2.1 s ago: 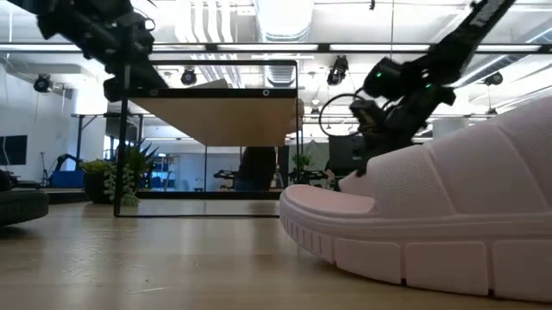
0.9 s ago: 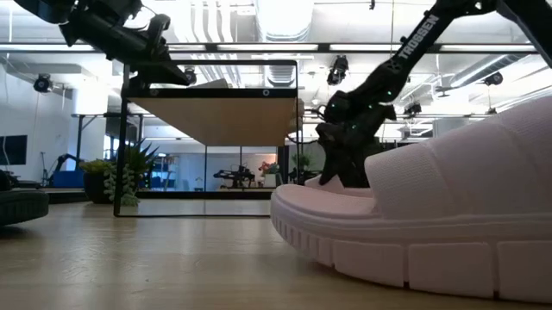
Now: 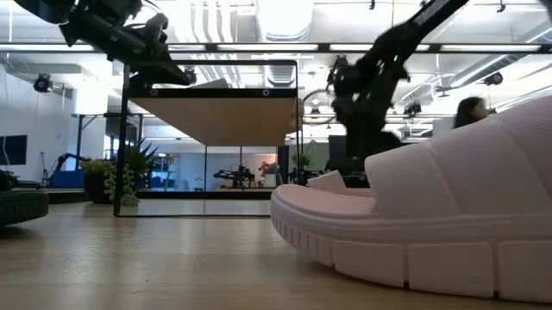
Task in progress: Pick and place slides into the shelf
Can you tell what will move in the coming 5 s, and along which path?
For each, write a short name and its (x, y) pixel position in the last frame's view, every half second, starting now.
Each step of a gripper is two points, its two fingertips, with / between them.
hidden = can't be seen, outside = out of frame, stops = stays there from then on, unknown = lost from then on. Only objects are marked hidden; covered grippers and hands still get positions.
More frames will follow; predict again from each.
pink slide sandal: (454, 213) (454, 213) (454, 213) (451, 213) (448, 213) (460, 202) (483, 184) (474, 179) (444, 184) (414, 189) (389, 188)
robot's left gripper: (187, 81)/(187, 81) (186, 78)/(186, 78) (186, 73)/(186, 73) (185, 69)/(185, 69) (184, 67)/(184, 67) (185, 67)/(185, 67) (185, 67)/(185, 67) (190, 65)/(190, 65) stops
robot's right gripper: (348, 158)/(356, 164) (430, 107)/(437, 115) (504, 67)/(504, 67) (526, 51)/(549, 70) (462, 100)/(529, 153) (462, 156)/(466, 159) (487, 153)/(488, 153) (455, 159)/(456, 159) (425, 166)/(425, 166) (398, 184)/(398, 184) (369, 185)/(369, 185)

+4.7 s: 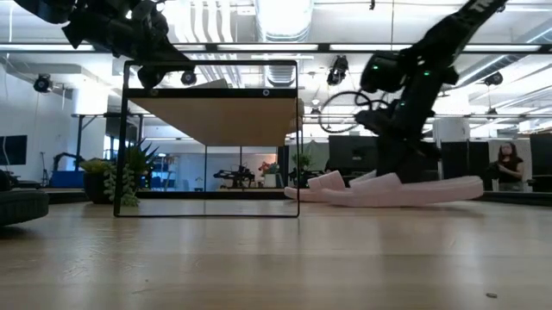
pink slide sandal: (402, 191) (380, 186) (392, 191) (385, 191) (385, 191) (385, 191) (378, 191) (376, 191) (376, 191) (376, 191) (353, 191)
robot's right gripper: (379, 182)/(380, 182) (362, 177)/(362, 177) (373, 181)/(377, 182) (377, 172)/(387, 173) (401, 158)/(409, 159) (461, 168)/(467, 167) (456, 189)/(457, 189) (419, 184)/(419, 184) (455, 184)/(456, 184) (458, 198)/(458, 198) (417, 194)/(418, 194)

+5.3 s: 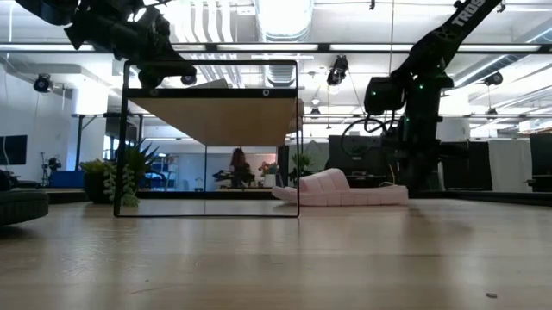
pink slide sandal: (339, 191) (339, 191) (339, 191) (339, 191) (339, 191) (337, 191) (334, 191) (330, 191) stops
pink slide sandal: (342, 189) (342, 189) (342, 189) (341, 189) (336, 189) (331, 189) stops
robot's right gripper: (411, 194)/(411, 194) (428, 181)/(429, 181) (412, 195)/(413, 195) (386, 190)/(387, 190) (397, 191)/(397, 191) (384, 190)/(385, 190) (407, 185)/(408, 185) (414, 192)/(414, 192) (399, 192)/(399, 192) (391, 169)/(392, 169) (343, 184)/(344, 184)

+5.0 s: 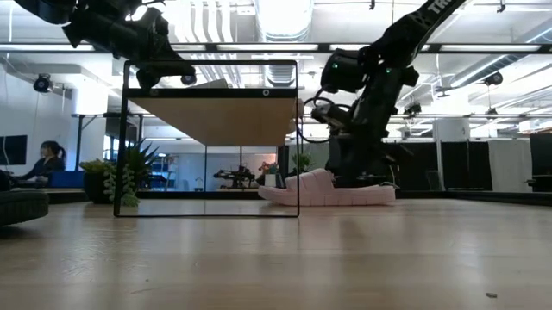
robot's left gripper: (191, 71)/(191, 71) (191, 70)/(191, 70) (191, 70)/(191, 70) (191, 70)/(191, 70) (192, 72)/(192, 72) (192, 72)/(192, 72) (192, 72)/(192, 72) (191, 71)/(191, 71) (170, 48)/(170, 48) outside outside
robot's right gripper: (343, 184)/(344, 184) (340, 160)/(341, 160) (335, 167)/(336, 168) (337, 184)/(337, 185) (319, 188)/(320, 189) (319, 192)/(320, 192) (320, 187)/(320, 188) (324, 150)/(324, 151) (376, 132)/(381, 136) (395, 119)/(414, 136) (409, 108)/(427, 129)

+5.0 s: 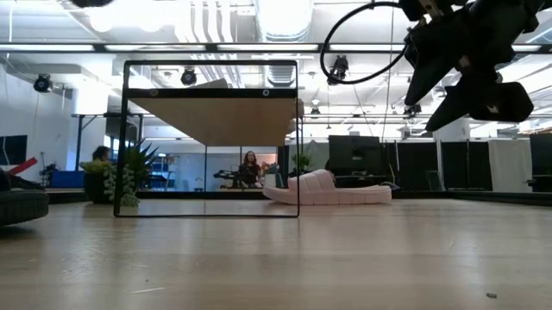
black slide sandal: (16, 203) (16, 203) (16, 203) (30, 202) (62, 201) (76, 205) (76, 205) (76, 205) (116, 199) (217, 184) (297, 175)
robot's left gripper: outside outside outside outside (19, 89)/(22, 76) (160, 43)/(160, 41) outside (7, 90)/(9, 76) (11, 144)/(23, 106) (195, 71)/(195, 68) (306, 102)/(307, 97)
robot's right gripper: (409, 108)/(427, 129) (412, 107)/(428, 129) (422, 116)/(436, 137) (425, 119)/(438, 139) (423, 110)/(437, 131) (425, 99)/(439, 122) (438, 110)/(452, 131) (437, 111)/(451, 131) (438, 112)/(451, 131) (439, 112)/(453, 132) (447, 111)/(461, 130)

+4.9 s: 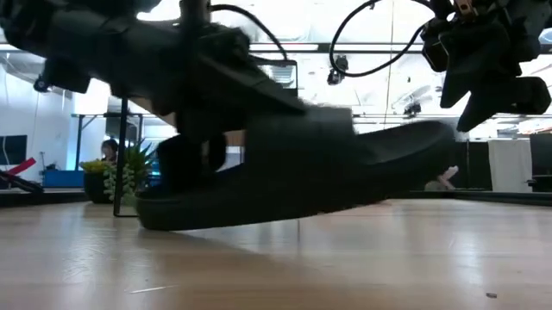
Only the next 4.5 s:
black slide sandal: (298, 171) (294, 188) (292, 199) stops
wooden shelf with black metal frame: (210, 133) (210, 133) (199, 132) (181, 131) (180, 131) (180, 131) (180, 131) (186, 131) (199, 132) (210, 133)
robot's left gripper: (286, 108)/(286, 105) (269, 170)/(282, 134) (167, 136)/(171, 100) (133, 158)/(133, 156) (209, 96)/(209, 95) outside (49, 68)/(49, 68) (77, 97)/(77, 97) (116, 99)/(116, 99) (86, 96)/(86, 96)
robot's right gripper: (447, 111)/(461, 130) (447, 111)/(462, 131) (449, 117)/(463, 134) (447, 120)/(461, 137) (455, 127)/(469, 142) (459, 131)/(473, 144) (456, 131)/(469, 144) (456, 133)/(470, 145) (459, 135)/(472, 146) (465, 135)/(479, 148)

